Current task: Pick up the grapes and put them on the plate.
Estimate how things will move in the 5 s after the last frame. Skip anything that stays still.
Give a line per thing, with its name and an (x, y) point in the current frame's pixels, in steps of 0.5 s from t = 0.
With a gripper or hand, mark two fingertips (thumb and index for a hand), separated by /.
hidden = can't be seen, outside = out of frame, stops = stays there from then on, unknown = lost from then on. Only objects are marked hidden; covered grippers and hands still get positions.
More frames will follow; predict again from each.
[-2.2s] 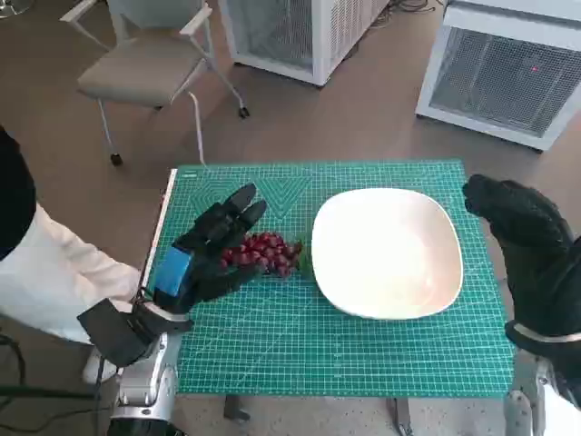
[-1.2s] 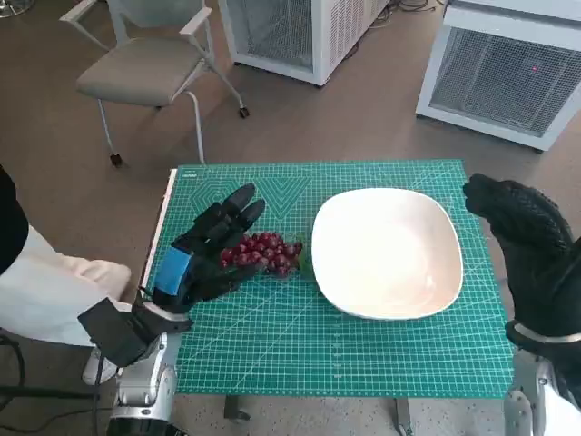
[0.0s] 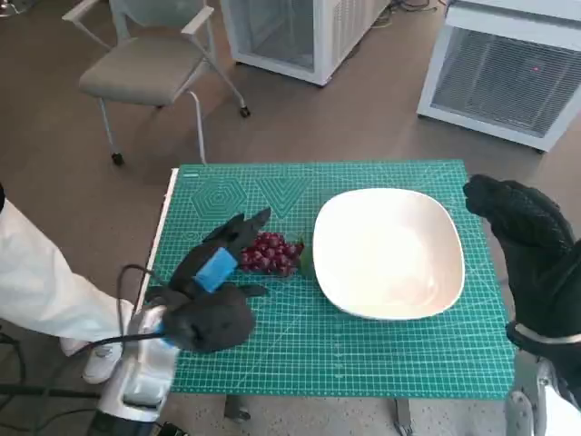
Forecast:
left black three-fingered gripper: (267, 291)/(270, 210) (267, 292)/(277, 203) (267, 290)/(277, 199) (266, 288)/(275, 202) (264, 286)/(273, 201) (262, 283)/(269, 200) (261, 282)/(269, 204) (264, 280)/(277, 218) (266, 279)/(280, 225) (266, 278)/(281, 231) (267, 276)/(282, 236)

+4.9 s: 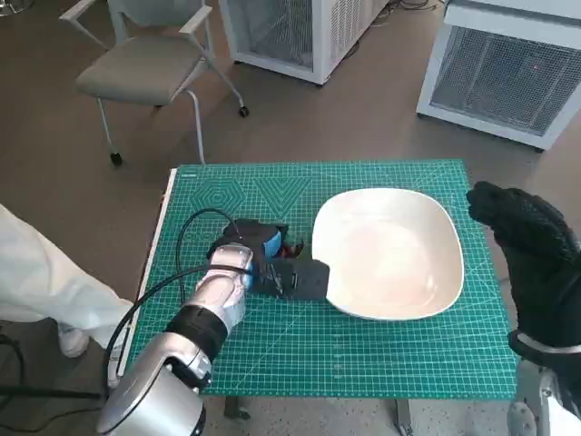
bunch of red grapes: (266, 256) (267, 255) (268, 254) (268, 254) (268, 254) (267, 251) (263, 229) (260, 216) (261, 221) (284, 224) (340, 229)
left black three-fingered gripper: (267, 277)/(282, 236) (267, 274)/(280, 237) (267, 272)/(278, 238) (267, 272)/(278, 238) (267, 272)/(278, 238) (266, 268)/(278, 234) (262, 249)/(276, 209) (257, 237)/(274, 193) (257, 243)/(277, 198) (279, 246)/(301, 199) (335, 251)/(358, 201)

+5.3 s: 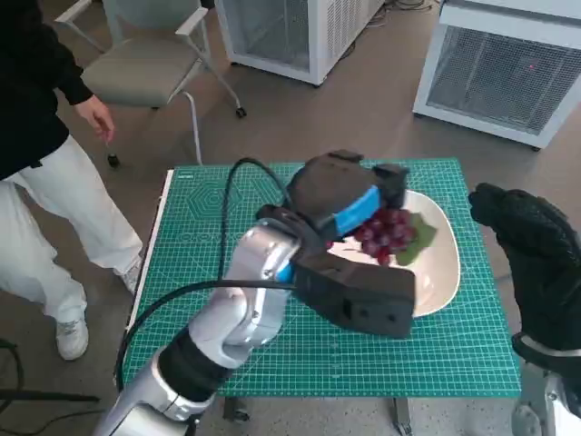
bunch of red grapes: (378, 232) (410, 239) (413, 241) (412, 241) (390, 254) (376, 263) stops
left black three-fingered gripper: (372, 254)/(397, 202) (406, 261)/(434, 209) (408, 262)/(436, 214) (406, 263)/(439, 215) (395, 270)/(439, 201) (387, 271)/(442, 181) (383, 248)/(435, 162) (347, 233)/(373, 150) (304, 237)/(305, 151) (280, 248)/(273, 164) (257, 259)/(241, 177)
right black-gloved robot hand: (579, 259)/(472, 195) (579, 266)/(478, 201) (579, 272)/(484, 204) (579, 274)/(487, 205) (579, 274)/(488, 205) (579, 274)/(488, 204) (579, 274)/(486, 204) (579, 273)/(484, 205) stops

